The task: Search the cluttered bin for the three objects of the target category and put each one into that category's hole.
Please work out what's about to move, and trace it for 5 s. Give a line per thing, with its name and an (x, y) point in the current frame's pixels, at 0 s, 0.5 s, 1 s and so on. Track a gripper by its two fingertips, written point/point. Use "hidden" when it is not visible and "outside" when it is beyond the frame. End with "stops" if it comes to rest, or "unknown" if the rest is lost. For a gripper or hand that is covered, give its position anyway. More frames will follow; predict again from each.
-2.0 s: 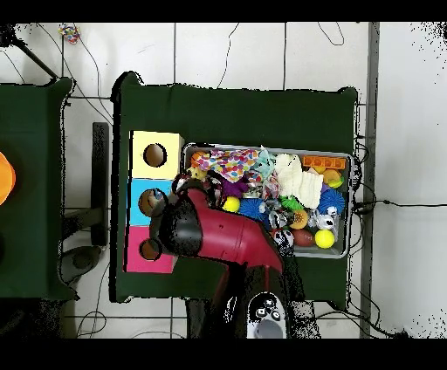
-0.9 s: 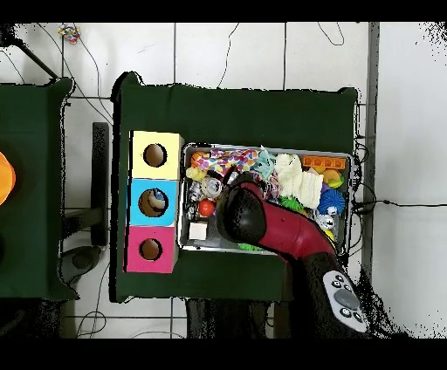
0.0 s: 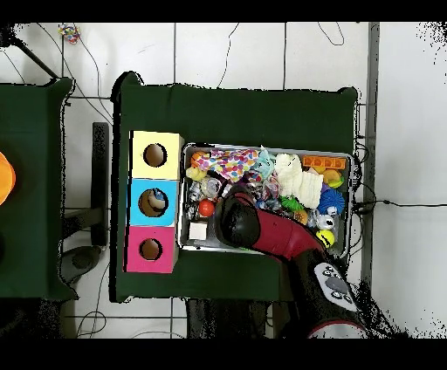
gripper: (234, 183)/(247, 188) (241, 182)/(254, 188) (245, 178)/(258, 183) (250, 174)/(263, 179) (273, 161)/(285, 167) (285, 146)/(297, 153) (292, 139)/(304, 145) (303, 142)/(315, 148) (310, 151)/(322, 157) (307, 163)/(319, 170) (298, 177)/(310, 183)

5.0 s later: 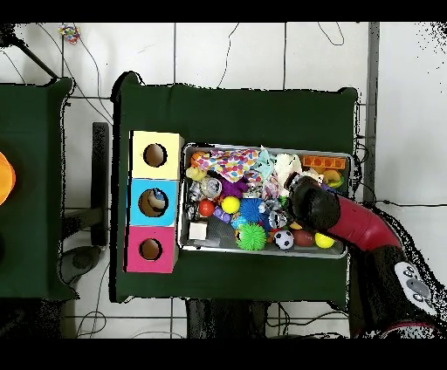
cream knitted hat: (298, 182) (297, 181) (296, 181) (296, 181) (294, 180) (286, 183) (274, 188) (268, 194) (266, 200) (261, 206) (253, 214)
gripper: (298, 177)/(310, 183) (291, 183)/(302, 189) (286, 184)/(297, 190) (290, 183)/(293, 185) (289, 183)/(289, 183) (287, 184)/(287, 184) (273, 190)/(273, 190) (268, 201)/(268, 201) (269, 208)/(269, 208) (262, 213)/(262, 213) (254, 220)/(254, 220)

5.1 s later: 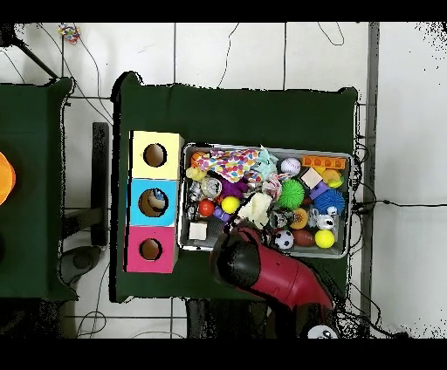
cream knitted hat: (252, 216) (244, 217) (237, 218) stops
gripper: (253, 223)/(253, 223) (247, 221)/(259, 227) (248, 220)/(261, 227) (276, 211)/(288, 219) (300, 204)/(311, 212) (296, 203)/(308, 210) (290, 204)/(302, 210) (294, 197)/(306, 203) (303, 185)/(315, 191) (310, 181)/(322, 188) (321, 190)/(333, 197)

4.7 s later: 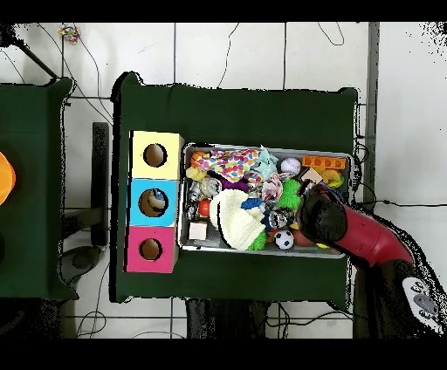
gripper: (313, 183)/(325, 190) (324, 193)/(336, 200) (324, 206)/(337, 212) (316, 210)/(328, 216) (306, 208)/(318, 214) (302, 206)/(314, 212) (301, 205)/(313, 210) (298, 202)/(311, 207) (301, 199)/(313, 204) stops

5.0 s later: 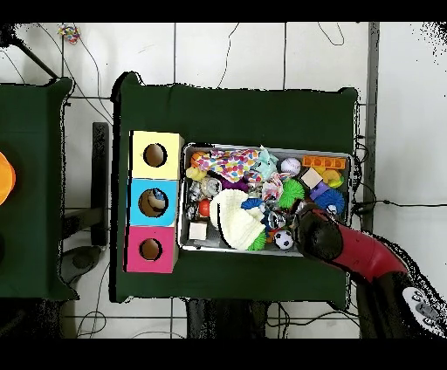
gripper: (303, 202)/(315, 207) (308, 200)/(320, 206) (309, 200)/(321, 205) (309, 199)/(321, 205) (307, 203)/(319, 208) (309, 207)/(321, 212) (311, 210)/(323, 215) (309, 212)/(321, 217) (313, 208)/(324, 214) (320, 203)/(324, 205) (320, 203)/(324, 204)

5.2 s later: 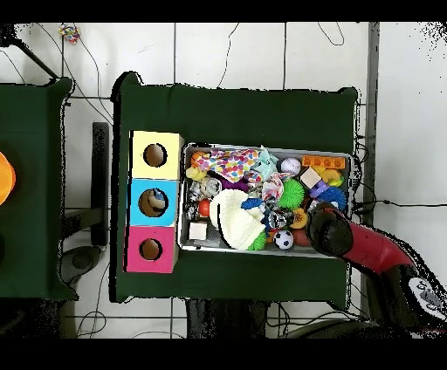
blue spiky ball: (332, 200) (330, 201) (328, 203) (320, 204) (306, 201) (296, 199) (292, 200) (284, 202) (279, 205) (278, 203) (276, 203)
gripper: (320, 203)/(324, 204) (319, 209)/(323, 211) (323, 211)/(328, 213) (319, 204)/(323, 206) (307, 201)/(312, 203) (297, 200)/(302, 202) (297, 201)/(302, 203) (290, 207)/(295, 209) (284, 209)/(289, 211) (279, 210)/(284, 211) (283, 212)/(288, 213)

